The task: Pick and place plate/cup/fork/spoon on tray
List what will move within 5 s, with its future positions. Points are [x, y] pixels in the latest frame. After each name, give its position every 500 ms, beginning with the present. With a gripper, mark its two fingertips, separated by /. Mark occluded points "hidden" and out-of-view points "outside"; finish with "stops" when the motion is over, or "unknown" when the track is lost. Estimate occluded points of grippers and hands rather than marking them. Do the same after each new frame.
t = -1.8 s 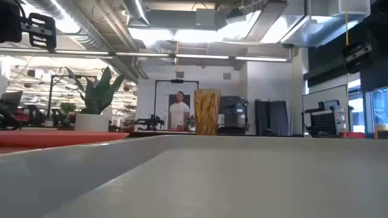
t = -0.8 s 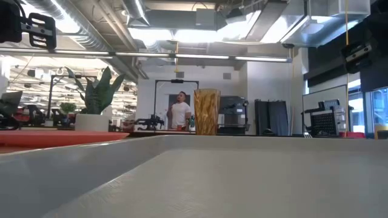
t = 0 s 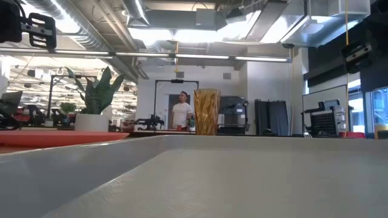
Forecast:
robot's left gripper: outside [63, 7]/[63, 7] outside [70, 0]/[70, 0] [79, 23]/[79, 23] [95, 13]/[95, 13] outside [138, 20]/[138, 20] [175, 72]/[175, 72] [184, 122]/[184, 122] [184, 134]/[184, 134]
robot's right gripper: [372, 18]/[370, 20] [372, 18]/[370, 20] [372, 18]/[370, 20] [372, 18]/[370, 20] [358, 34]/[356, 35] [341, 38]/[340, 39] [353, 45]/[352, 47] [362, 69]/[362, 70] [352, 93]/[352, 94] [337, 132]/[337, 133] [318, 156]/[319, 156]

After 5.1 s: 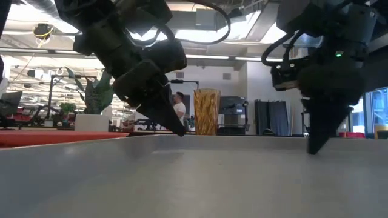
grey tray: [205, 176] [203, 176] [203, 174] [206, 169] [209, 160] [208, 160] [208, 160] [208, 160] [219, 157] [225, 154] [227, 153]
robot's left gripper: [184, 134]/[184, 134] [178, 140]/[178, 140] [172, 148]/[172, 148] [172, 144]/[172, 144] [165, 143]/[165, 143] [182, 128]/[182, 128] [196, 123]/[196, 123] [196, 121]/[196, 121] [194, 121]/[194, 121] [194, 121]/[194, 121] [191, 115]/[191, 115]
robot's right gripper: [309, 156]/[309, 156] [286, 150]/[286, 150] [284, 150]/[285, 149] [277, 144]/[277, 144] [274, 142]/[274, 141] [262, 126]/[262, 126] [262, 95]/[262, 95] [319, 129]/[319, 128] [325, 152]/[326, 151] [299, 146]/[300, 146] [284, 142]/[284, 141]

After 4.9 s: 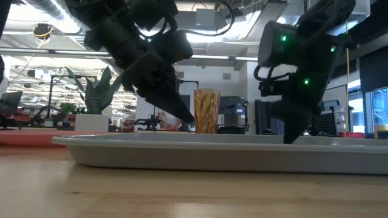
salmon-red plate: [58, 139] [58, 139] [58, 139] [58, 139] [58, 139] [58, 139] [58, 139] [58, 139] [59, 138] [60, 138] [83, 117]
robot's left gripper: [192, 120]/[192, 120] [160, 67]/[160, 67] [99, 68]/[99, 68] [35, 81]/[29, 76] [9, 98]/outside [4, 140]/outside [15, 114]/[7, 118] [14, 124]/[7, 128] [13, 133]/[6, 138] [21, 140]/[18, 142] [31, 113]/[31, 113]
robot's right gripper: [286, 145]/[286, 145] [280, 99]/[280, 99] [286, 88]/[285, 89] [281, 84]/[281, 85] [277, 83]/[277, 84] stops

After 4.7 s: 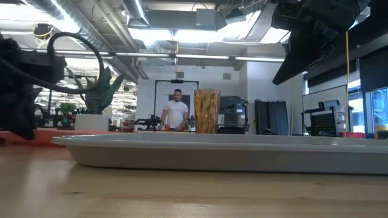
salmon-red plate: [61, 137] [98, 103] [135, 70] [180, 74] [214, 97] [248, 119] [258, 133] [260, 137] [260, 140] stops
robot's left gripper: [27, 139]/[26, 140] [42, 91]/[42, 91] [103, 47]/[103, 47] [161, 42]/[161, 42] [204, 84]/[204, 84] [211, 116]/[211, 116] [213, 136]/[212, 137] [213, 135]/[210, 139] [211, 127]/[208, 131] [201, 78]/[199, 81] [180, 14]/[180, 14]
robot's right gripper: [275, 83]/[274, 83] [275, 83]/[274, 83] [275, 81]/[275, 82] [283, 31]/[282, 32] [284, 27]/[284, 28] [284, 27]/[284, 28] [285, 28]/[284, 29] [285, 28]/[284, 29] [285, 28]/[284, 29] [279, 22]/[279, 22] [246, 21]/[246, 22]

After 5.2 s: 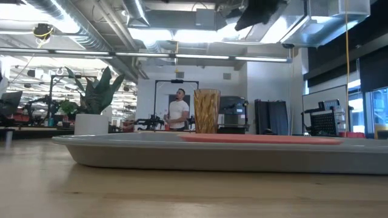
amber faceted cup: [207, 113] [207, 113] [207, 113] [207, 113] [207, 113] [207, 113] [207, 113] [207, 113] [211, 107] [217, 93] [234, 65]
robot's left gripper: [170, 1]/outside [150, 9]/[150, 8] [145, 15]/[146, 14] [143, 17]/[143, 17] [143, 17]/[143, 17] [143, 17]/[143, 17] [142, 18]/[142, 17] stops
robot's right gripper: [234, 31]/[234, 31] [223, 53]/[224, 53] [217, 67]/[217, 67] [214, 82]/[213, 81] [213, 82]/[212, 82] [211, 86]/[210, 86] [210, 86]/[209, 86] [209, 91]/[208, 91] [210, 99]/[210, 99] [222, 76]/[222, 77] [229, 34]/[229, 34]

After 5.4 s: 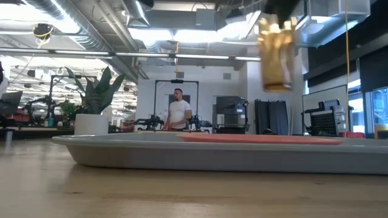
amber faceted cup: [277, 54] [304, 85] [314, 100] [312, 104] [309, 105] stops
robot's left gripper: [153, 6]/[153, 5] outside outside [158, 0]/outside [155, 4]/[155, 2] [126, 25]/[125, 23] [56, 33]/[55, 30] outside outside outside outside
robot's right gripper: [281, 27]/[281, 27] [316, 59]/[316, 59] [315, 81]/[314, 82] [318, 82]/[315, 84] [321, 77]/[317, 79] [305, 47]/[302, 50] [299, 30]/[296, 33] [297, 28]/[293, 31] [283, 23]/[280, 26] [273, 17]/[270, 21] [265, 13]/[263, 16]

